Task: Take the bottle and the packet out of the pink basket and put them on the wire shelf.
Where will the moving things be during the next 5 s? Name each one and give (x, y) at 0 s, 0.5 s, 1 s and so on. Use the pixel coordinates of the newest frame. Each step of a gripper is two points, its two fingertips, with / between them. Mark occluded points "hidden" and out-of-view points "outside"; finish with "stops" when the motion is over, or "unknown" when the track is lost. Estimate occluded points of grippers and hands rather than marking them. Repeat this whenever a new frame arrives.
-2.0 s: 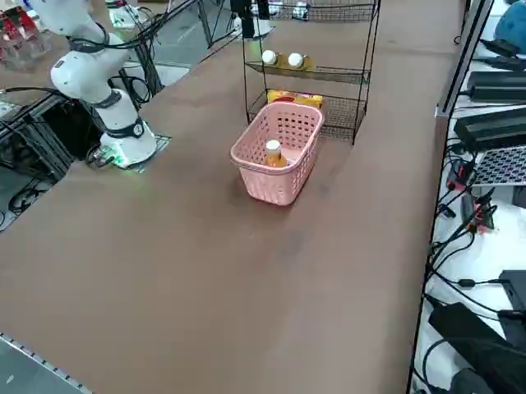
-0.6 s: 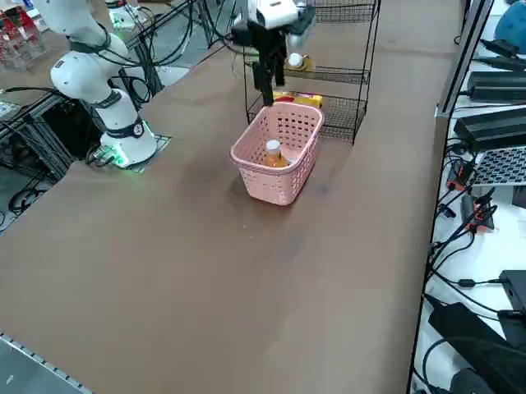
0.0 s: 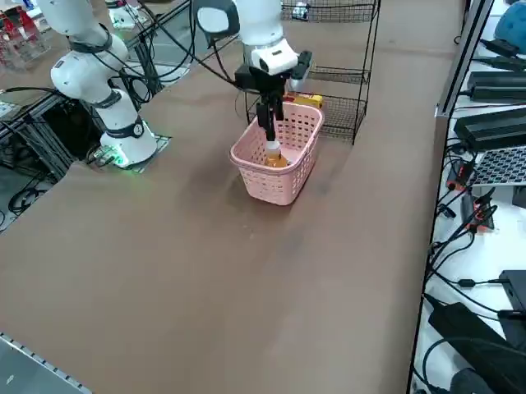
orange juice bottle with white cap: (276, 163) (276, 163) (276, 163) (276, 163) (276, 163) (277, 163) (277, 163) (278, 163) (284, 144) (292, 119) (302, 96)
gripper: (271, 139)/(279, 119) (272, 152)/(279, 132) (271, 159)/(279, 140) (270, 164)/(277, 146) (270, 165)/(276, 147) (270, 166)/(277, 148) (270, 167)/(277, 150) (272, 165)/(277, 154) (276, 159)/(281, 148) (279, 127)/(284, 115) (298, 90)/(301, 75)

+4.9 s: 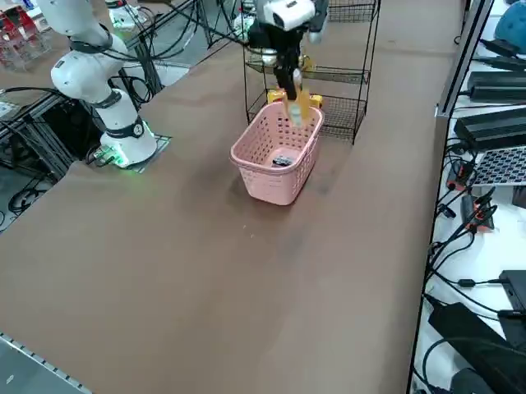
orange juice bottle with white cap: (298, 101) (313, 80) (327, 58) (326, 57) (326, 56) (326, 57) (327, 62) (329, 64) stops
gripper: (293, 97)/(297, 83) (310, 71)/(311, 55) (321, 59)/(321, 40) (325, 49)/(325, 30) (323, 51)/(323, 33) (321, 59)/(322, 41) (324, 62)/(325, 45) (325, 67)/(326, 50) stops

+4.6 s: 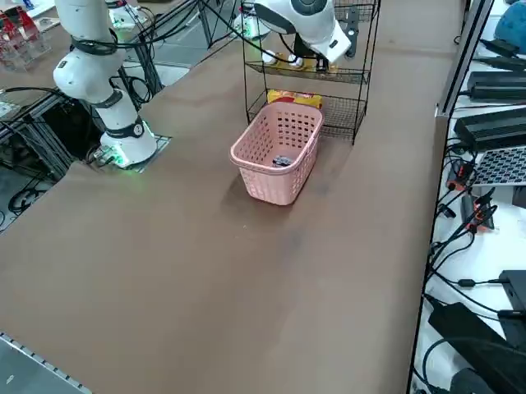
gripper: (325, 66)/(327, 49) (326, 67)/(327, 45) (327, 68)/(328, 44) (330, 75)/(330, 46) (324, 84)/(324, 54) (298, 121)/(300, 94) (281, 143)/(290, 118) (280, 146)/(291, 126) (275, 154)/(286, 136) (271, 158)/(282, 140) (271, 163)/(282, 144)

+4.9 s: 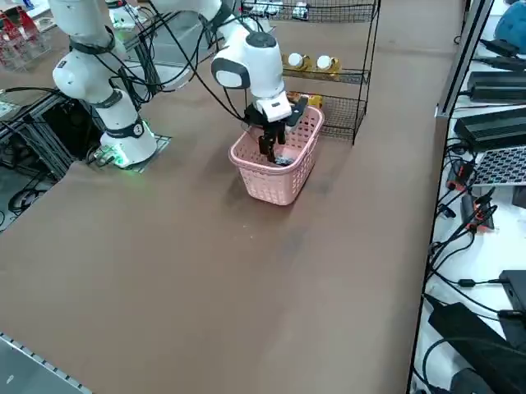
gripper: (271, 162)/(282, 144) (272, 165)/(283, 147) (274, 167)/(284, 149) (276, 168)/(286, 151) (276, 170)/(286, 153) (278, 170)/(288, 152) (282, 168)/(291, 151) (281, 170)/(290, 153) (280, 171)/(289, 155) (280, 173)/(289, 158) (284, 170)/(290, 161)

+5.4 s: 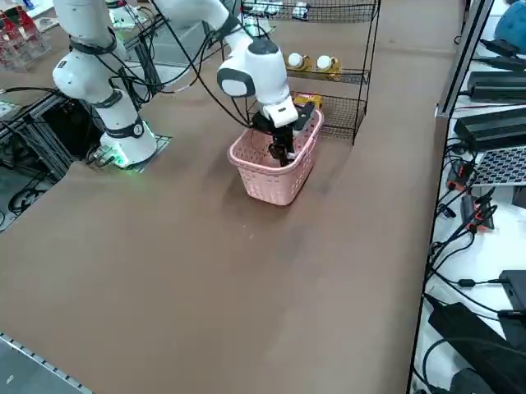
small blue and white packet: (287, 157) (285, 119) (284, 81) (295, 25) hidden hidden hidden hidden hidden (333, 2) (333, 6)
gripper: (285, 165)/(290, 156) (279, 141)/(284, 132) (273, 94)/(279, 85) (284, 27)/(286, 18) outside outside outside outside outside (341, 2)/(327, 5) (342, 8)/(328, 10)

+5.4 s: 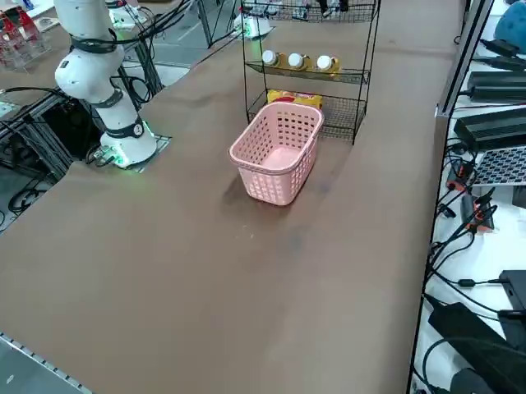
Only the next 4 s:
gripper: (344, 10)/(326, 13) (351, 1)/(322, 5) outside outside outside (257, 23)/(256, 9) (243, 33)/(254, 16) (238, 42)/(255, 24) (235, 44)/(256, 27)

